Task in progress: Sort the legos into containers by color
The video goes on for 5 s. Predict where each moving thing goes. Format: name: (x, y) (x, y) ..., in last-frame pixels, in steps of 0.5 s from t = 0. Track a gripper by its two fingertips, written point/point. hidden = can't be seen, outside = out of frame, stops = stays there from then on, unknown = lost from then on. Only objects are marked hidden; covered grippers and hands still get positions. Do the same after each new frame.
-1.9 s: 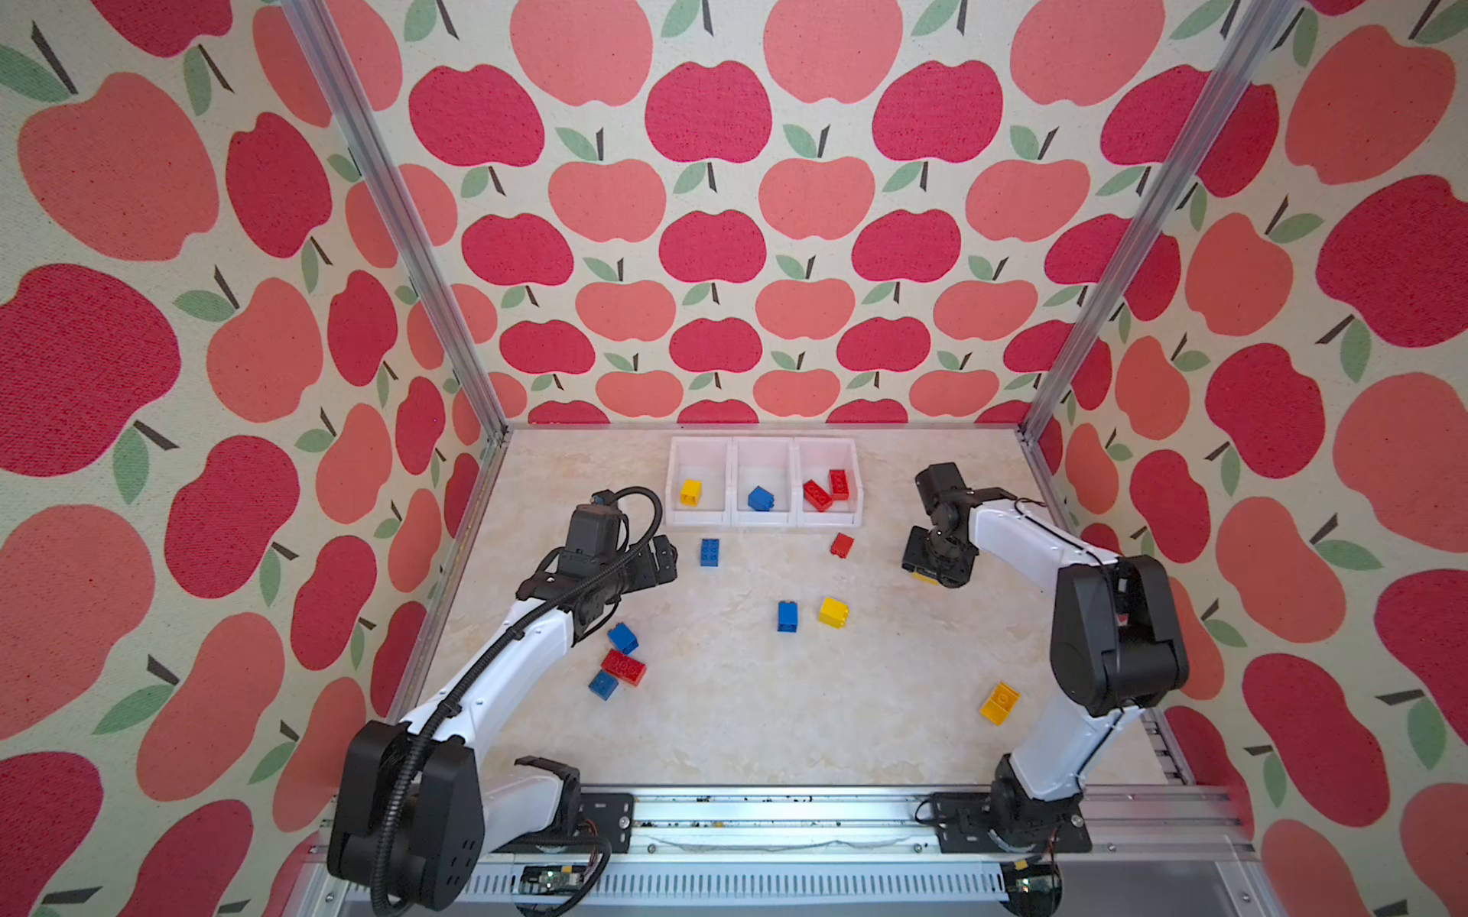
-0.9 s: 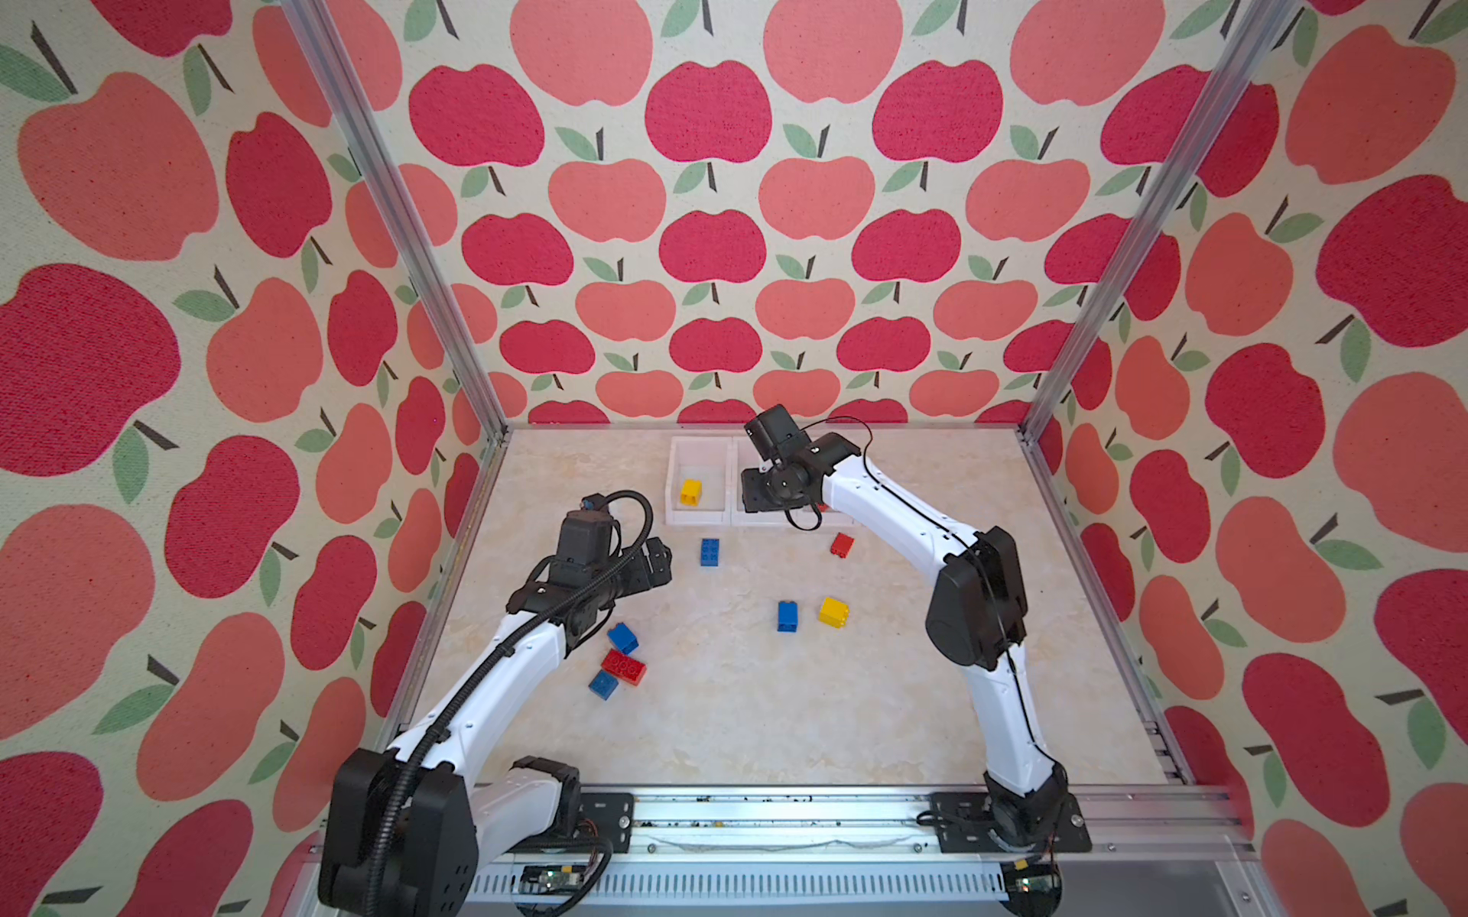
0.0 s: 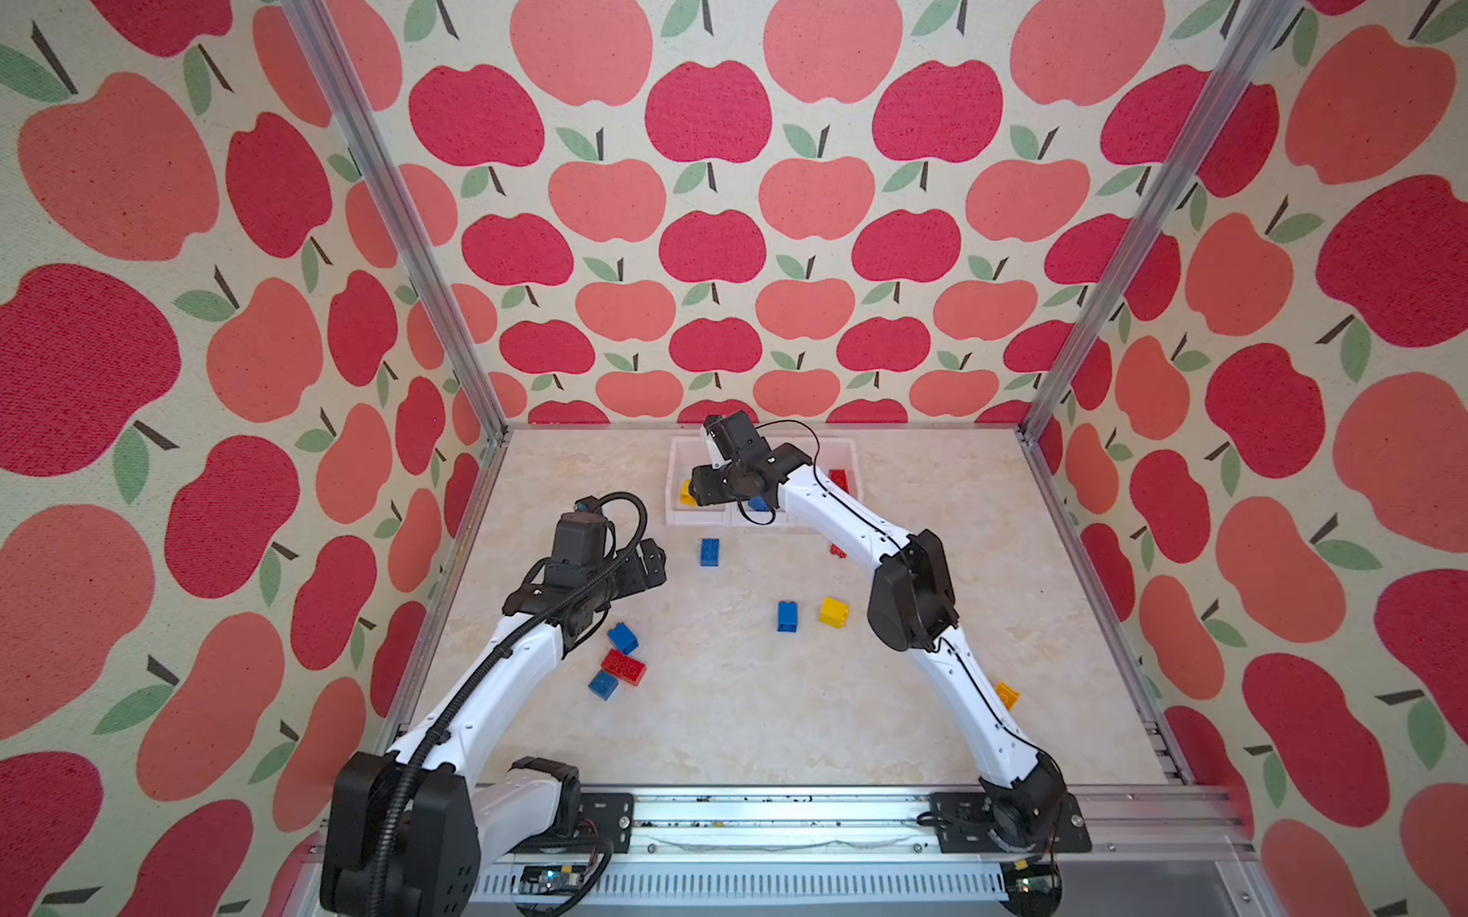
right gripper: (695, 486)/(709, 500) (691, 482)/(711, 503) (692, 481)/(711, 506) (715, 502)/(734, 527) (742, 550)/(767, 570) (760, 586)/(792, 594) (768, 606)/(801, 608) (774, 616)/(799, 616) (773, 609)/(796, 609) (762, 562)/(785, 562) (757, 508)/(778, 508)

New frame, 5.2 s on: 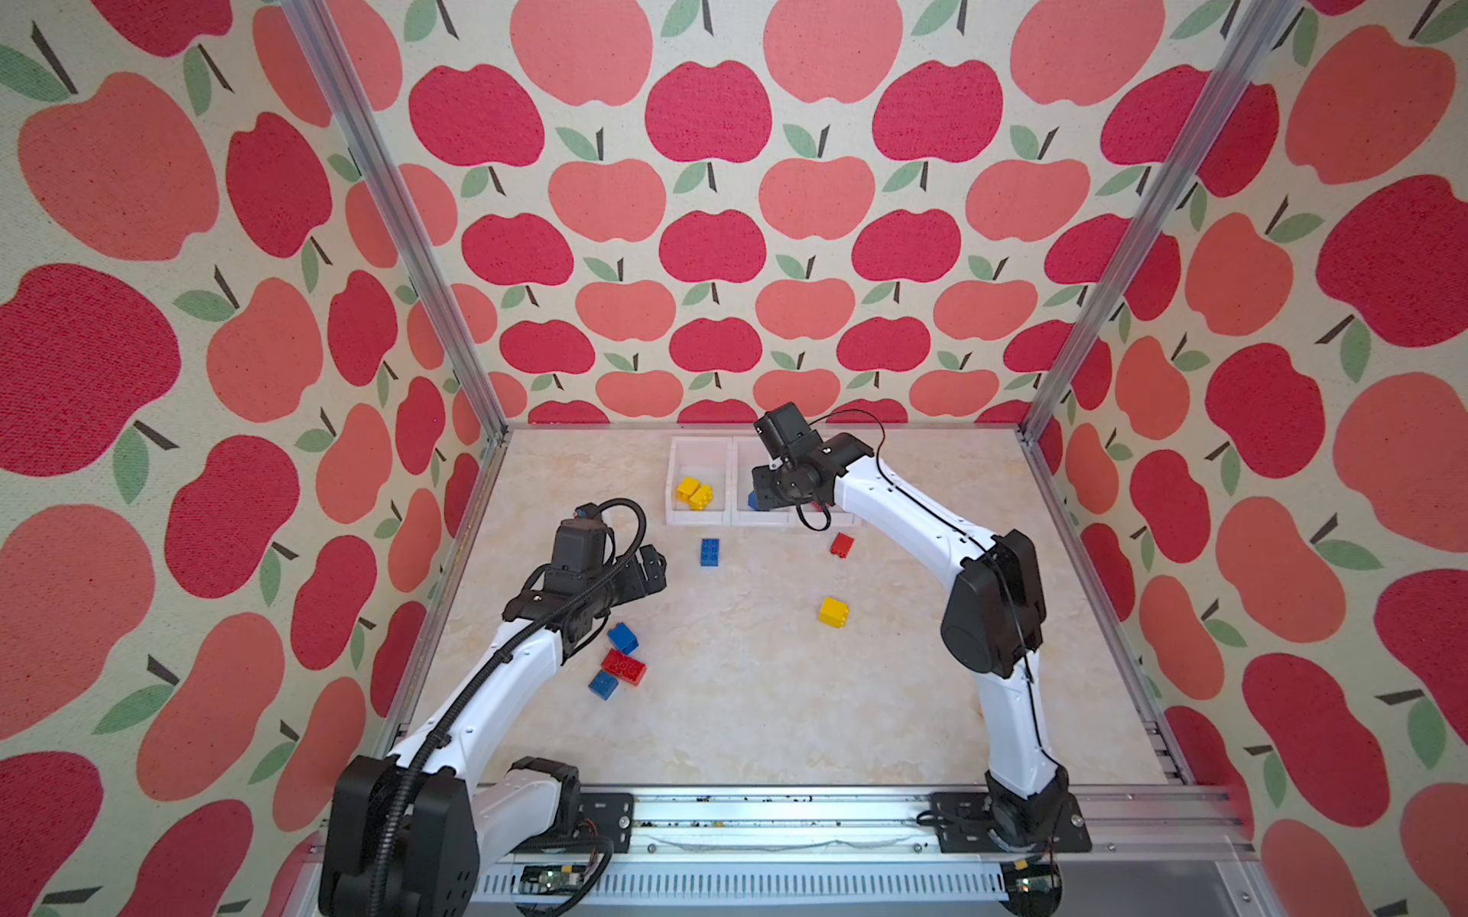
left gripper: (649, 550)/(665, 582) (649, 550)/(665, 582) (649, 550)/(665, 582) (649, 550)/(665, 582) (647, 554)/(663, 586) (643, 562)/(661, 593) (636, 575)/(657, 602) (626, 590)/(648, 613) (619, 610)/(643, 621) (619, 624)/(643, 624) (622, 626)/(644, 619)
right gripper: (757, 488)/(778, 488) (748, 470)/(771, 470) (755, 470)/(775, 470) (755, 472)/(775, 472) (751, 472)/(779, 472) (749, 492)/(775, 501) (764, 523)/(783, 545) (782, 543)/(795, 572) (789, 550)/(801, 582) stops

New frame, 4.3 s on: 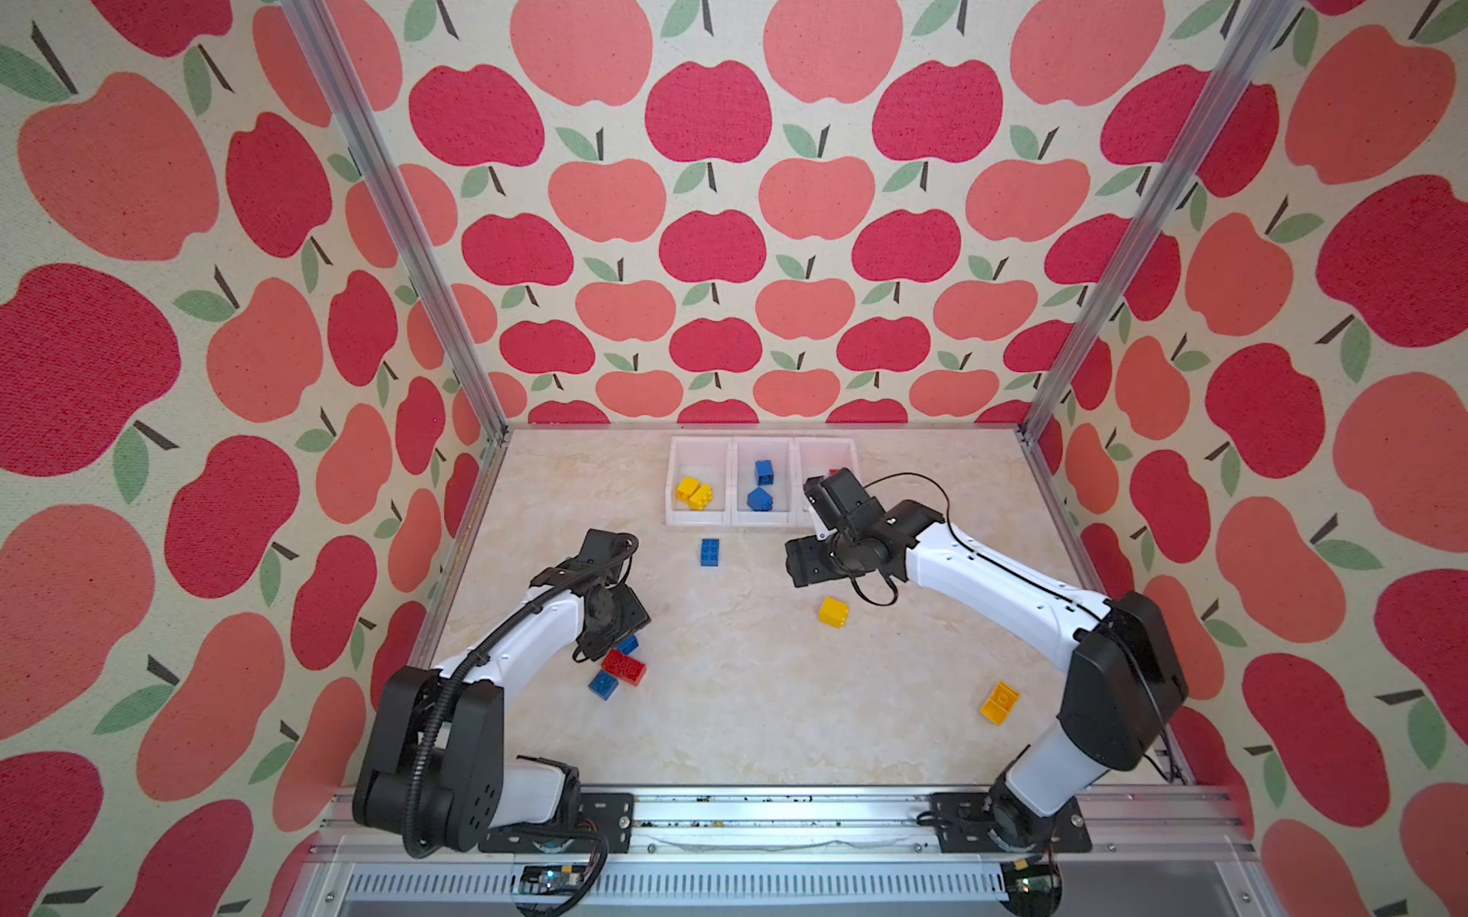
blue lego brick: (624, 637) (628, 632) (633, 627) (638, 621) hidden hidden hidden hidden hidden hidden (771, 486)
left gripper: (617, 624)/(642, 626) (621, 625)/(644, 621) (625, 627)/(645, 617) (628, 628)/(647, 612) (663, 581)/(682, 565) (716, 517)/(734, 503) (751, 488)/(769, 480) (761, 486)/(781, 481) (758, 486)/(787, 480) (752, 486)/(787, 481) (724, 479)/(748, 492)
right gripper: (789, 550)/(801, 582) (792, 553)/(804, 586) (795, 556)/(807, 590) (798, 559)/(810, 594) (821, 573)/(828, 607) (837, 579)/(842, 615) (841, 580)/(846, 617) (849, 580)/(852, 619) (851, 580)/(853, 619) (851, 580)/(853, 619) (845, 554)/(848, 591)

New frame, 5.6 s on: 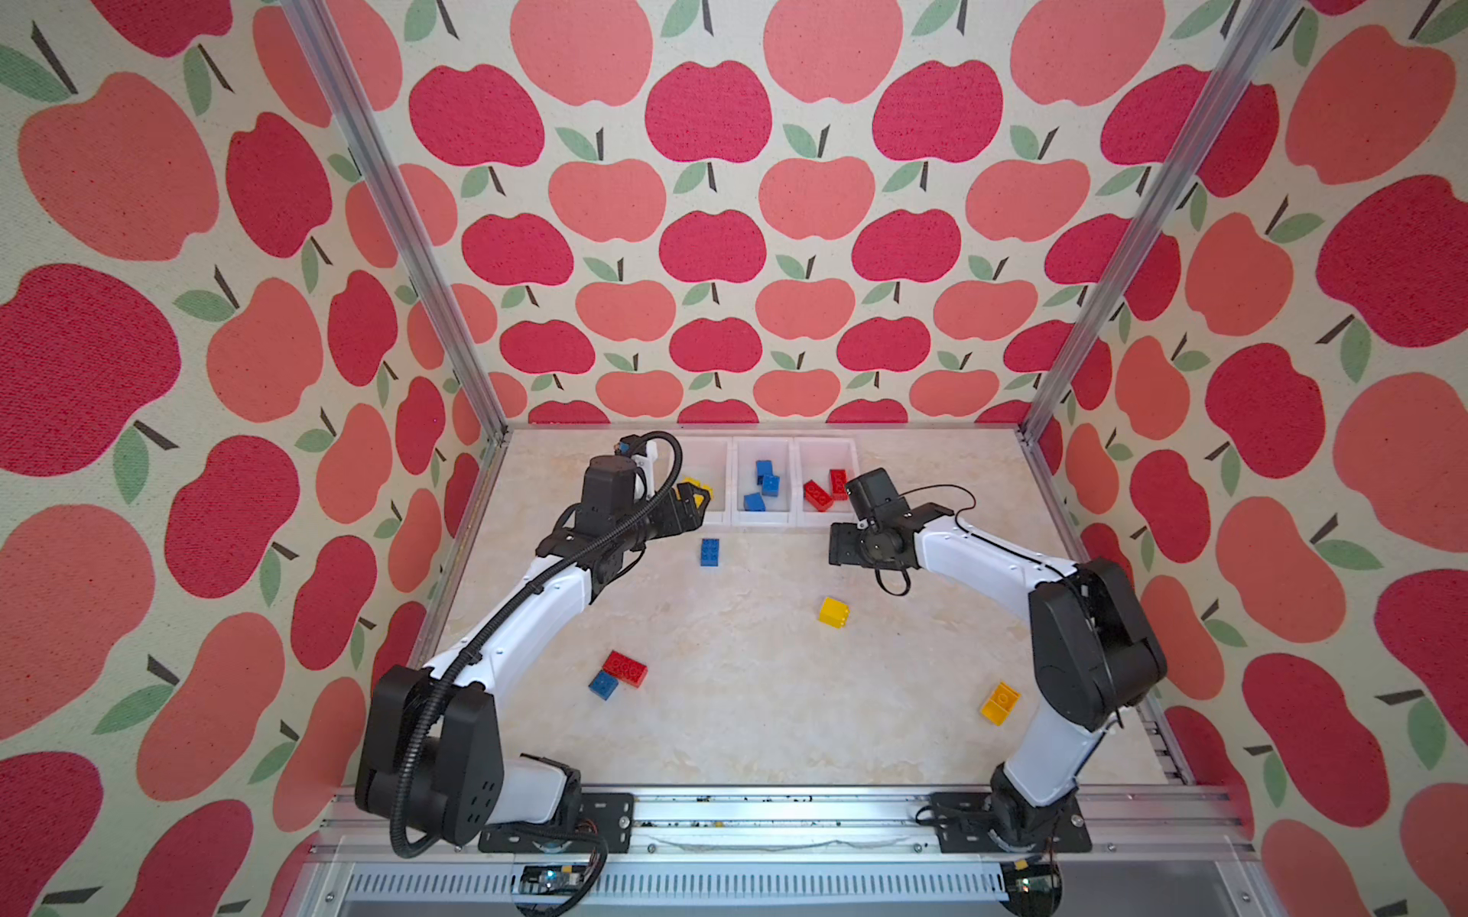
left gripper: (684, 497)/(700, 525) (674, 507)/(688, 536) (674, 507)/(688, 536) (674, 507)/(688, 536) (674, 508)/(687, 538) (670, 513)/(682, 545) (668, 516)/(679, 550) (665, 518)/(675, 552) (663, 518)/(674, 552) (659, 533)/(674, 566) (658, 549)/(677, 581)
right gripper: (833, 530)/(842, 562) (828, 532)/(846, 557) (828, 537)/(851, 554) (830, 538)/(851, 552) (830, 535)/(850, 547) (828, 517)/(847, 528) (822, 482)/(840, 493) (815, 473)/(833, 484) (810, 470)/(837, 484) (808, 470)/(827, 492) (807, 475)/(817, 505)

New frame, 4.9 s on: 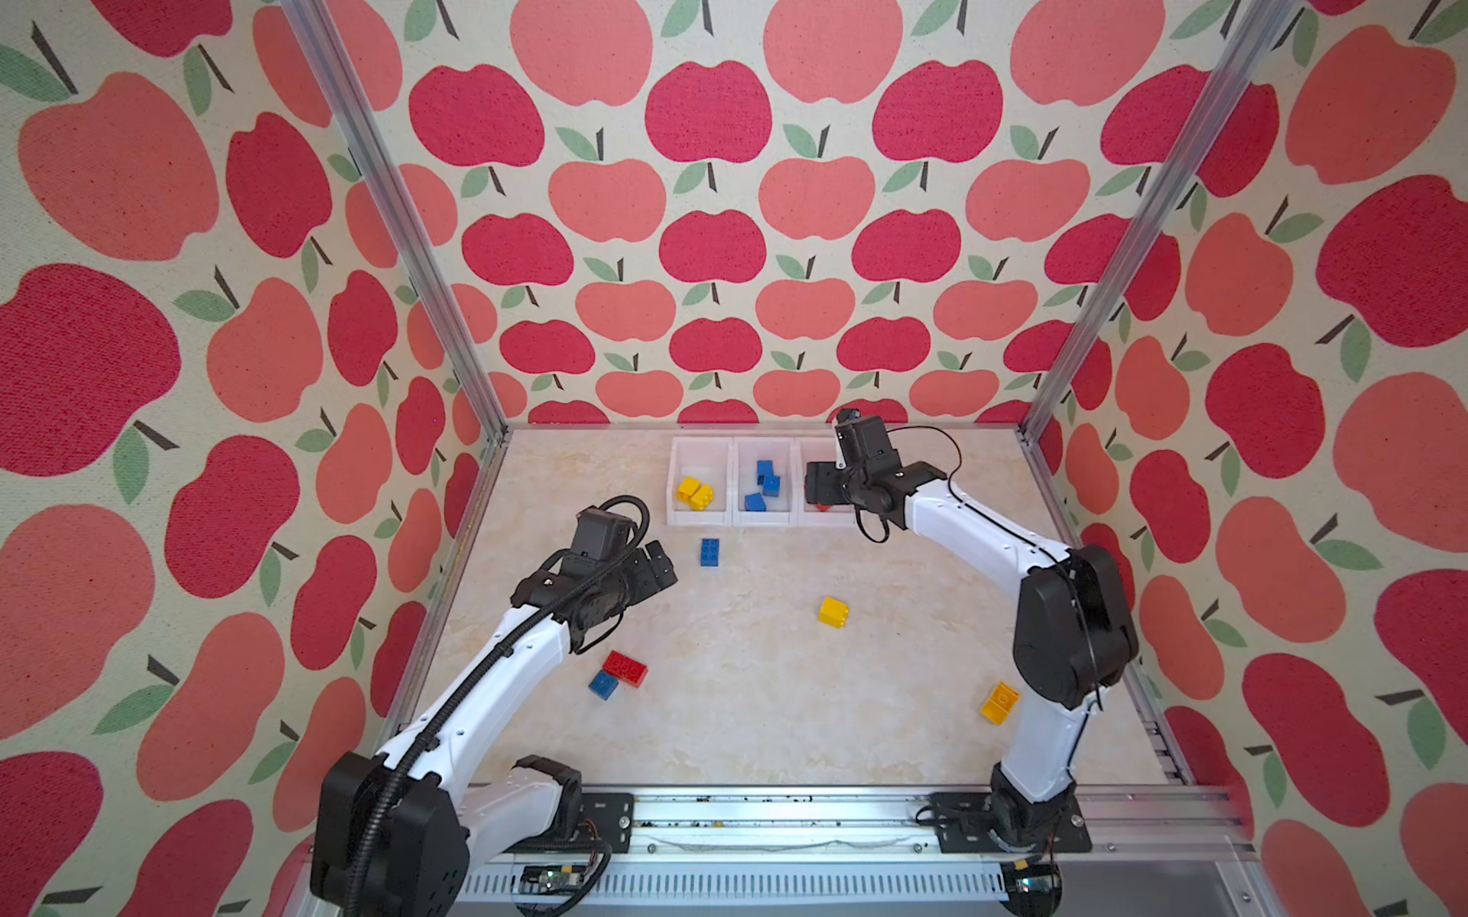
left gripper: (656, 546)/(674, 578) (645, 610)/(673, 601) (623, 663)/(661, 631) (614, 681)/(647, 650) (612, 683)/(640, 656) (616, 677)/(634, 658) (629, 666)/(646, 648) (682, 622)/(703, 605) (757, 548)/(777, 534) (795, 514)/(816, 502) (812, 499)/(832, 487)
right gripper: (807, 470)/(819, 500) (819, 508)/(825, 542) (831, 525)/(835, 561) (833, 527)/(837, 564) (835, 527)/(840, 564) (837, 525)/(841, 562) (844, 531)/(848, 567) (861, 546)/(861, 583) (875, 559)/(873, 597) (882, 561)/(878, 600) (886, 563)/(882, 602)

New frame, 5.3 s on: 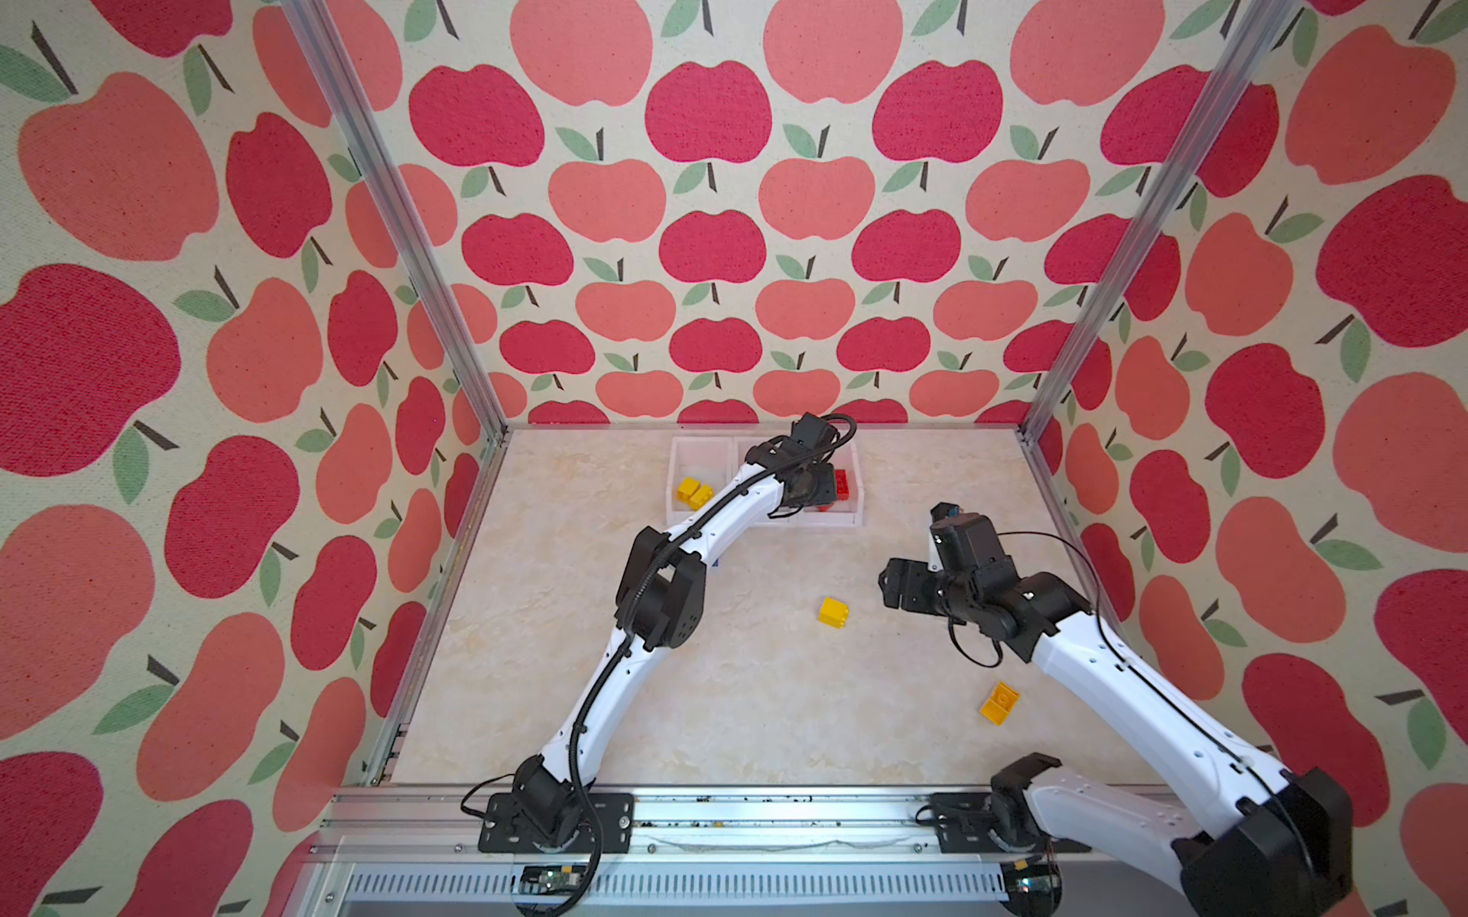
left gripper: (810, 500)/(828, 488) (805, 502)/(840, 484) (802, 500)/(835, 487) (764, 502)/(789, 508) (721, 511)/(737, 541) (693, 523)/(704, 555) (690, 523)/(702, 555) (684, 525)/(697, 557) (663, 532)/(679, 564) (654, 534)/(670, 566) (651, 536)/(667, 569)
right gripper: (888, 564)/(883, 603) (888, 564)/(883, 603) (883, 565)/(879, 603) (857, 570)/(856, 606) (831, 578)/(840, 610) (814, 591)/(842, 612) (814, 603)/(846, 619) (821, 605)/(844, 617) (782, 571)/(805, 582) (739, 520)/(762, 532) (702, 488)/(723, 500)

